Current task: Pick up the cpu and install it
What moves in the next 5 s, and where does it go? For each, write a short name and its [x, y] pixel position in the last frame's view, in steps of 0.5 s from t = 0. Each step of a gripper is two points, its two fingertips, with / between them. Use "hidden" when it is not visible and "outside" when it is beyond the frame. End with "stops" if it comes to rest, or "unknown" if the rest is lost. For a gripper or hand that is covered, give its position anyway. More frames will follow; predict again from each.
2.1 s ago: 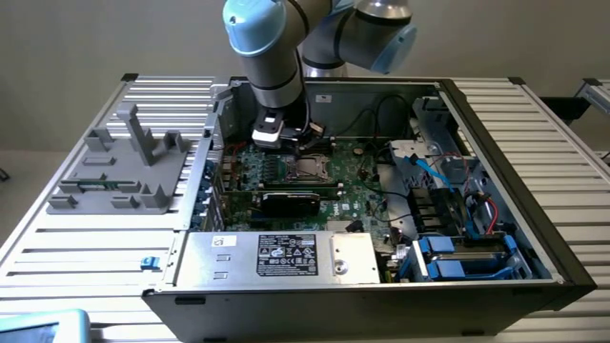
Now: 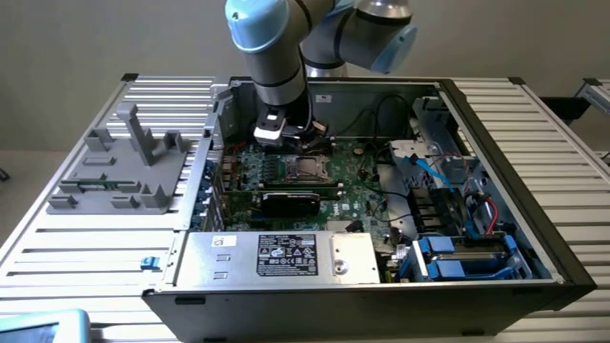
gripper: [302, 152]/[302, 152] [298, 149]/[298, 149] [293, 149]/[293, 149] stops

